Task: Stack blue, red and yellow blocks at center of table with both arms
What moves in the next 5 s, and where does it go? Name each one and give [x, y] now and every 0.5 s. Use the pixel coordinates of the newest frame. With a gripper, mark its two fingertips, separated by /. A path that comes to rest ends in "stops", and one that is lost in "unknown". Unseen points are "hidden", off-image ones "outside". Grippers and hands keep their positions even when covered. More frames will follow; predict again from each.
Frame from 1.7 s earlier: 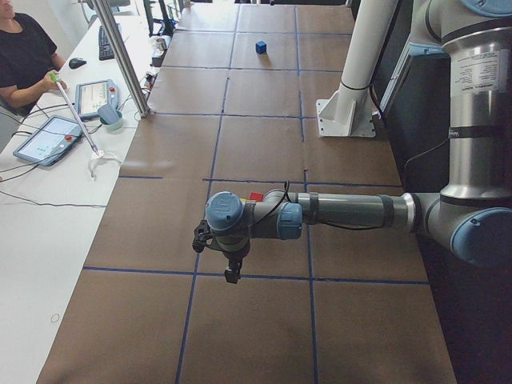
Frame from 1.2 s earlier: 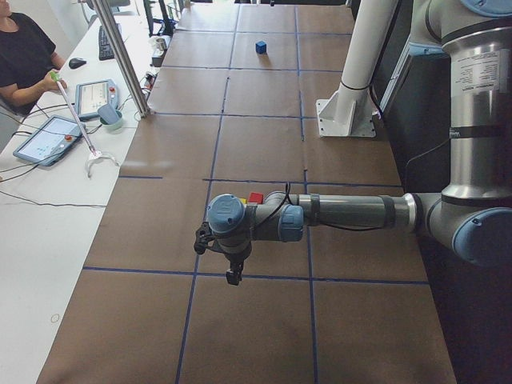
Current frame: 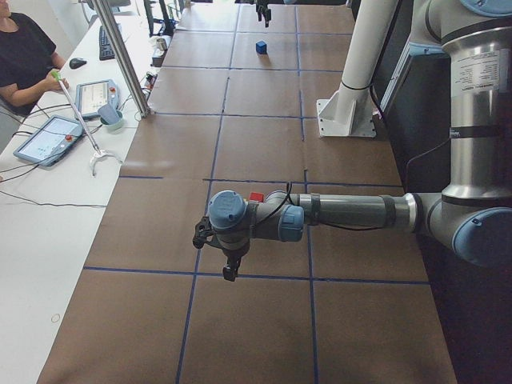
blue block: [261, 48] [261, 48] [261, 48] [261, 48] [258, 50] [255, 65] [254, 86] [252, 106] [252, 111] stops
robot's left gripper: [235, 275]/[244, 248] [234, 273]/[244, 246] [234, 273]/[244, 246] [234, 272]/[244, 246] [234, 272]/[244, 245] [234, 270]/[244, 243] [234, 268]/[244, 241] [234, 268]/[244, 241] [234, 267]/[244, 240] [235, 260]/[244, 234] [239, 229]/[247, 206]
robot's right gripper: [269, 28]/[262, 23] [266, 41]/[257, 35] [265, 47]/[257, 41] [266, 50]/[258, 44] [263, 51]/[259, 48] [256, 70]/[253, 66] [254, 96]/[253, 92] [253, 109]/[254, 104] [253, 114]/[254, 108] [251, 113]/[254, 105] [256, 88]/[259, 81]

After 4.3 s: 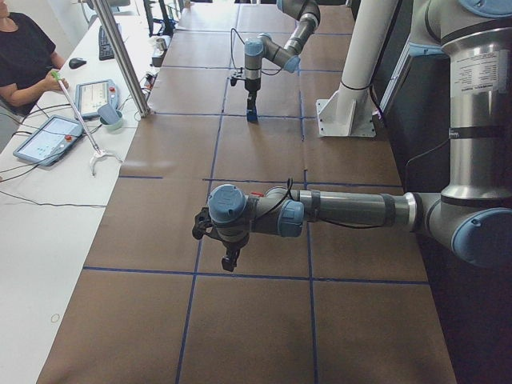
red block: [255, 201] [255, 201] [255, 201] [255, 201] [255, 201] [255, 200] [254, 198] [248, 161] [248, 125] [252, 110] [252, 104]
robot's left gripper: [234, 264]/[244, 237] [236, 241]/[245, 217] [247, 213]/[255, 192] [259, 204]/[266, 186] [262, 208]/[268, 191] [259, 211]/[265, 194] [257, 205]/[261, 194] [243, 177]/[246, 168] [252, 129]/[253, 121] [257, 107]/[256, 100] [256, 108]/[256, 101]
robot's right gripper: [252, 115]/[254, 109] [253, 99]/[256, 91] [260, 72]/[262, 65] [262, 69]/[263, 62] [262, 69]/[263, 62] [262, 69]/[263, 62] [261, 69]/[263, 62] [261, 68]/[262, 61] [264, 55]/[264, 48] [264, 46]/[263, 38] [265, 46]/[263, 38]

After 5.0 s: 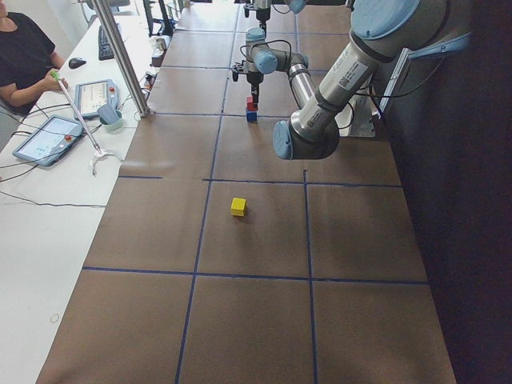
robot's left gripper: [256, 108]/[256, 101] [255, 108]/[255, 101] [254, 108]/[254, 101] [255, 109]/[255, 99] [251, 99]/[251, 85] [247, 111]/[249, 96] [243, 149]/[249, 133] [246, 187]/[251, 168] [245, 209]/[251, 190] [241, 214]/[246, 196] [239, 216]/[243, 197]

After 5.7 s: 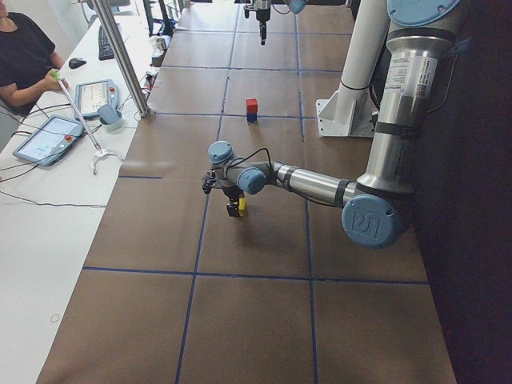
yellow block: [238, 206] [235, 172] [238, 137] [254, 98] stops
robot's left gripper: [239, 216]/[243, 198] [235, 196]/[237, 185] [239, 138]/[240, 128] [255, 104]/[254, 95] [254, 100]/[253, 92] [253, 100]/[252, 92] [253, 100]/[252, 92] [253, 100]/[252, 92] [254, 99]/[252, 88] [255, 95]/[253, 81] [254, 116]/[255, 101]
robot's right gripper: [265, 46]/[264, 38] [265, 46]/[264, 38] [265, 46]/[264, 38] [265, 46]/[264, 38] [265, 46]/[264, 38] [265, 46]/[264, 38] [265, 46]/[264, 38] [265, 46]/[264, 38] [265, 46]/[264, 38] [264, 43]/[263, 35] [263, 24]/[261, 17]

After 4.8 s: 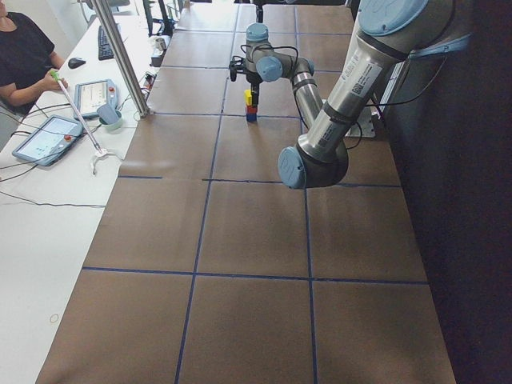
robot's left gripper: [255, 107]/[255, 92] [249, 139]/[254, 123] [239, 187]/[250, 169] [231, 254]/[245, 231] [233, 271]/[242, 244] [229, 272]/[237, 244] [226, 277]/[235, 250] [231, 274]/[238, 246] [237, 279]/[244, 251] stops
robot's right gripper: [262, 31]/[261, 24] [268, 13]/[265, 7] [273, 4]/outside [273, 3]/outside [274, 0]/outside [276, 1]/outside [277, 2]/outside [277, 2]/outside [273, 1]/outside [268, 2]/outside [266, 2]/outside

